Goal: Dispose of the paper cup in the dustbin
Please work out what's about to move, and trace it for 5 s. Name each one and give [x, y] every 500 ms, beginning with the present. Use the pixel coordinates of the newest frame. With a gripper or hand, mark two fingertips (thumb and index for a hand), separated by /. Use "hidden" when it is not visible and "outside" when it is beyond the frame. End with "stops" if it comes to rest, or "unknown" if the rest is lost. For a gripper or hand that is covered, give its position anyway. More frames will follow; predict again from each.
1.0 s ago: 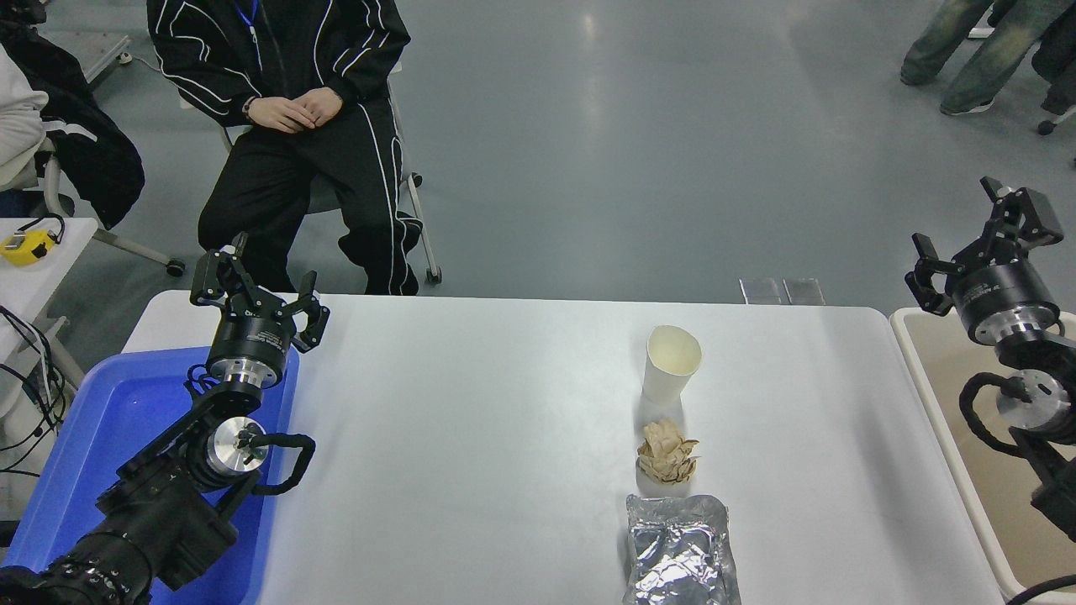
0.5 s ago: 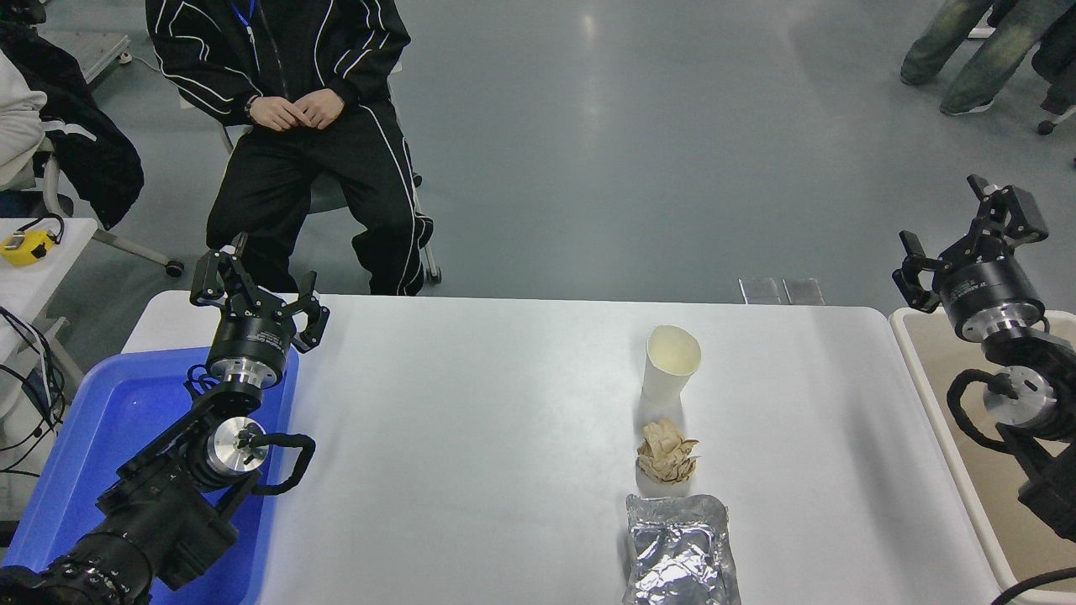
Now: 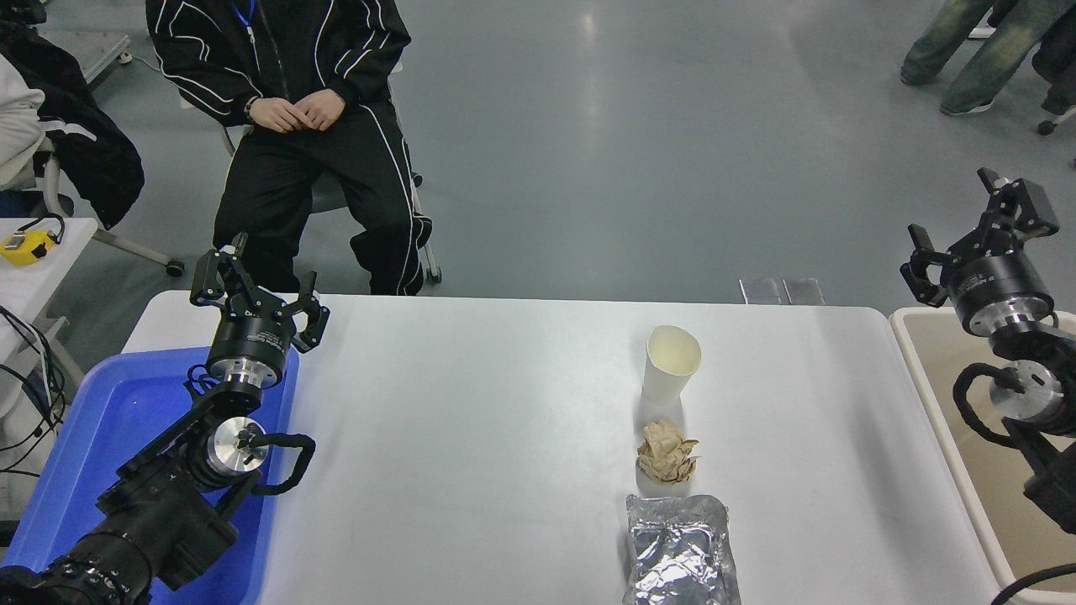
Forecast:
white paper cup: [669, 366] [669, 366] [669, 366] [669, 366] [669, 366] [662, 368] [665, 353] [730, 302] [956, 220] hidden [1071, 413]
right gripper: [913, 227]/[982, 170] [910, 235]/[970, 175] [801, 250]/[785, 197] [681, 300]/[686, 293] [647, 351]/[647, 343] [674, 361]/[666, 348] [684, 353]/[681, 340] [754, 304]/[749, 293] [985, 231]/[980, 222] outside outside

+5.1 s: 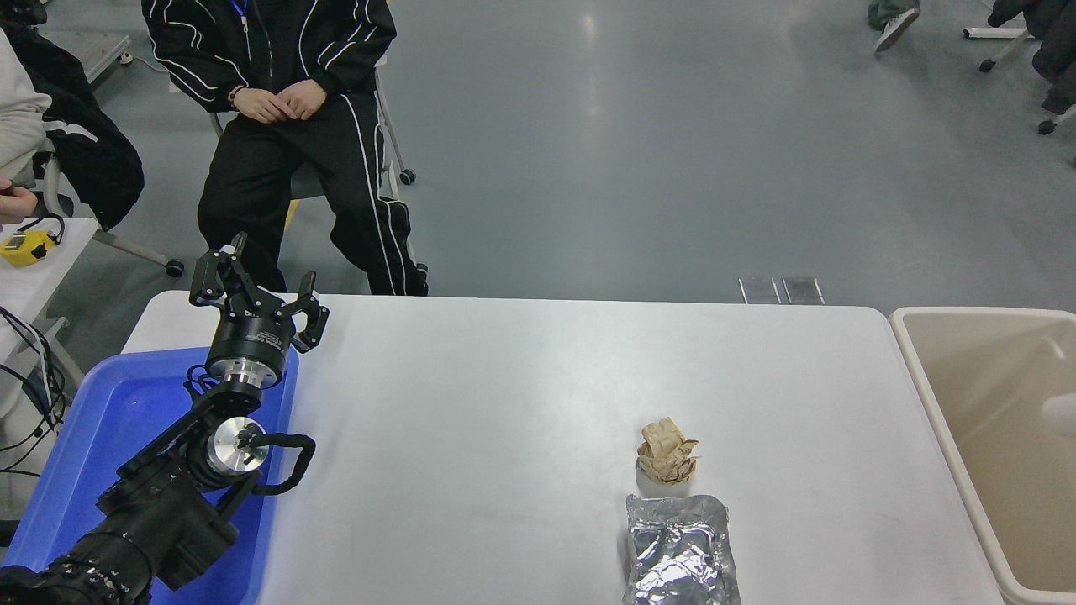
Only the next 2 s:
human hand on the left: [279, 97]/[293, 114] [262, 90]/[276, 109] [259, 86]/[273, 105] [296, 70]/[308, 85] [298, 72]/[310, 87]
human hand on the right: [282, 92]/[282, 106] [266, 87]/[266, 102] [264, 83]/[264, 100] [296, 64]/[297, 78] [298, 65]/[298, 79]

